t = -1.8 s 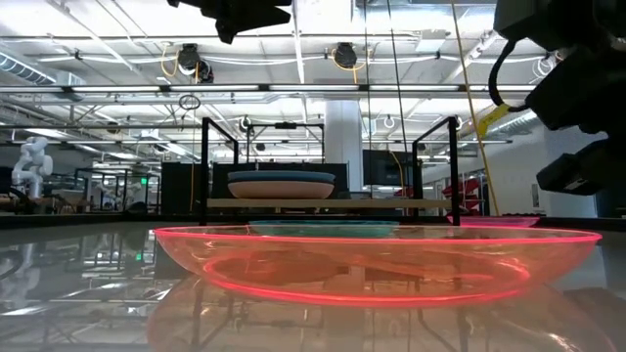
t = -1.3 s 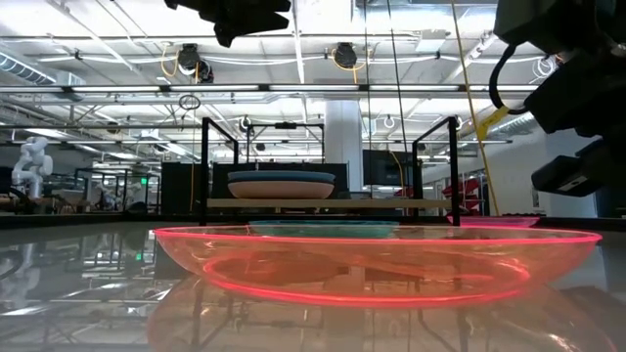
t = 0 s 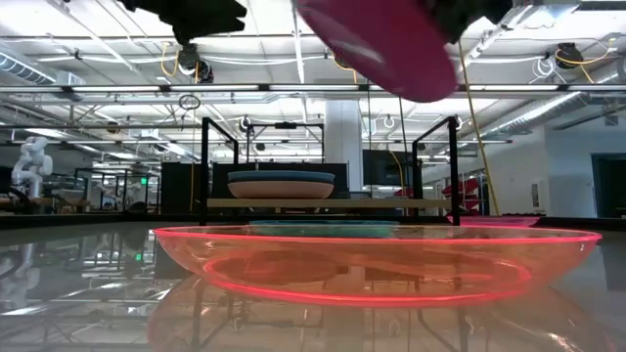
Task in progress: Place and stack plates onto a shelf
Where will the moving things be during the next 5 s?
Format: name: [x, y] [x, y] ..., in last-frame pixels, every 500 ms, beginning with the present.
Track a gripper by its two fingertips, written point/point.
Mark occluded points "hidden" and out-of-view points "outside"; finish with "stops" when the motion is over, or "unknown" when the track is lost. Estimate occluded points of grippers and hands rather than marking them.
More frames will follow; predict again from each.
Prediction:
opaque magenta plate: [374, 33] [307, 67] [291, 120] [288, 129] [287, 142] [286, 156] [285, 169] stops
robot's left gripper: [245, 26]/[246, 13] [216, 9]/outside [216, 9]/outside [216, 9]/outside [216, 12]/outside [216, 12]/outside [216, 12]/outside [216, 12]/outside [216, 11]/outside [219, 16]/outside [248, 70]/[243, 65]
robot's right gripper: [375, 73]/[375, 73] [346, 86]/[346, 86] [331, 125]/[331, 125] [328, 141]/[328, 141] [327, 142]/[328, 144] [326, 139]/[327, 141] [322, 133]/[327, 138] [323, 63]/[326, 71] [381, 22]/[382, 29] [391, 47]/[391, 54] [391, 29]/[389, 38]

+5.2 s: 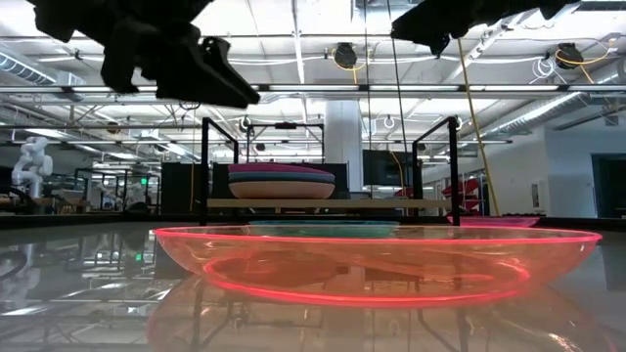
translucent teal plate: [324, 230] [324, 230] [324, 230] [321, 226] [322, 172] [336, 98] [355, 95] [382, 144] [381, 171] [379, 188] [379, 195]
robot's left gripper: [259, 101]/[247, 106] [279, 161]/[254, 182] [280, 218]/[257, 241] [276, 227]/[265, 238] [285, 196]/[285, 196] [310, 88]/[310, 88] [339, 98]/[339, 99] [369, 147]/[369, 148] [367, 161]/[367, 163] [366, 162]/[365, 165] [366, 162]/[364, 169]
robot's right gripper: [396, 25]/[393, 33] [399, 23]/[396, 32] [399, 23]/[396, 32] [399, 23]/[396, 32] [398, 19]/[395, 28] [395, 8]/[393, 18] [395, 4]/[392, 13] outside/[391, 7] stops

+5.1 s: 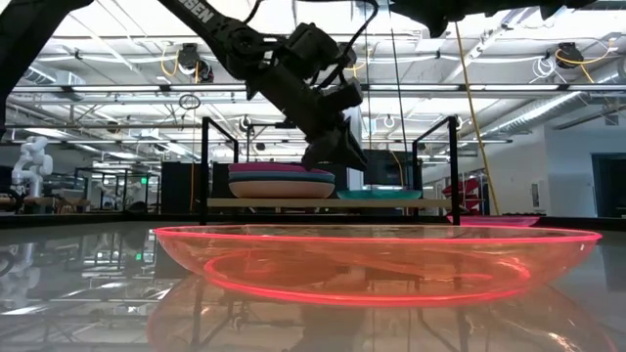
opaque magenta plate: [281, 172] [281, 172] [281, 172] [281, 172] [281, 172] [281, 172] [281, 172] [281, 172] [276, 172] [269, 172] [257, 172]
translucent teal plate: [379, 196] [379, 196] [379, 196] [379, 196] [379, 196] [379, 196] [379, 196] [378, 196] [374, 196] [366, 196] [355, 196]
wooden shelf with black frame: [329, 188] [329, 188] [329, 188] [329, 188] [329, 188] [329, 188] [329, 188] [328, 188] [323, 188] [315, 188] [303, 188]
robot's left gripper: [365, 159]/[363, 166] [336, 68]/[337, 69] [277, 44]/[279, 40] [250, 49]/[251, 42] stops
robot's right gripper: outside/[391, 7] outside/[393, 2] [400, 1]/[398, 10] [438, 78]/[435, 84] [489, 139]/[486, 141] [504, 177]/[501, 171] [477, 172]/[476, 166] [446, 169]/[447, 163] [442, 168]/[443, 164] [420, 151]/[424, 148] [418, 172]/[421, 169]

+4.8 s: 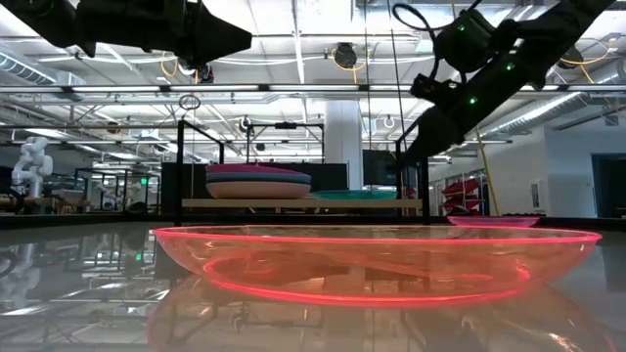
translucent pink plate: [493, 222] [493, 222] [493, 222] [493, 222] [493, 222] [491, 220] [485, 192] [471, 160] [436, 118] [382, 94] [360, 151]
robot's right gripper: [405, 158]/[409, 157] [440, 162]/[441, 159] [483, 180]/[482, 172] [498, 214]/[497, 204] [503, 221]/[504, 210] [507, 219]/[507, 218] [482, 187]/[482, 187] [453, 133]/[453, 133] [429, 82]/[429, 82] [376, 67]/[376, 67] [352, 141]/[352, 141]

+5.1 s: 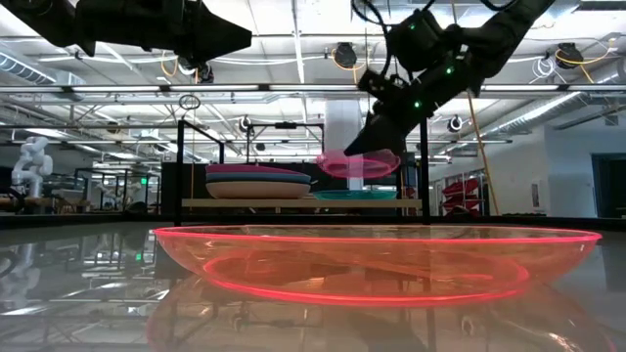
translucent pink plate: [358, 163] [361, 176] [359, 187] [358, 194] stops
translucent green plate: hidden hidden hidden hidden hidden hidden hidden hidden hidden [73, 73] [203, 96]
robot's left gripper: [252, 42]/[252, 36] [252, 41]/[252, 34] [252, 42]/[252, 35] [248, 26]/[244, 15] [198, 89]/[184, 74] outside outside outside outside [157, 101]/[157, 101] [300, 66]/[300, 66]
robot's right gripper: [352, 150]/[352, 150] [356, 162]/[356, 162] [347, 146]/[349, 143] [349, 31]/[349, 34] [360, 19]/[357, 23] [381, 24]/[376, 28] [397, 8]/[392, 13] [398, 10]/[392, 15] stops

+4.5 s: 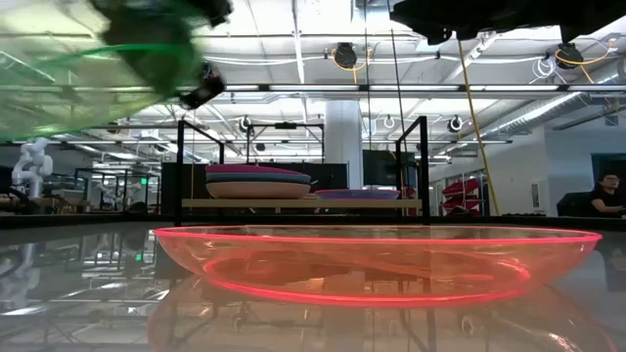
translucent green plate: [73, 73] [203, 96] [333, 118] [359, 164] [357, 189] stops
translucent orange plate: [377, 262] [377, 262] [377, 262] [377, 262] [377, 262] [377, 262] [377, 262] [377, 264] [375, 266] [380, 243] [411, 208]
robot's left gripper: [157, 101]/[157, 101] [300, 66]/[300, 66] [327, 105]/[327, 105] [332, 147]/[332, 147] [329, 136]/[332, 134] outside [227, 22]/[226, 14] [226, 40]/[225, 32] [226, 37]/[225, 28] [226, 31]/[224, 22] [225, 25]/[223, 15]
robot's right gripper: [398, 12]/[392, 17] [398, 14]/[392, 18] [395, 17]/[391, 21] [394, 20]/[391, 24] [394, 17]/[390, 21] [410, 54]/[401, 58] [465, 138]/[442, 139] [483, 216]/[452, 198] [486, 241]/[455, 216] [544, 292]/[508, 267] [546, 275]/[511, 250]

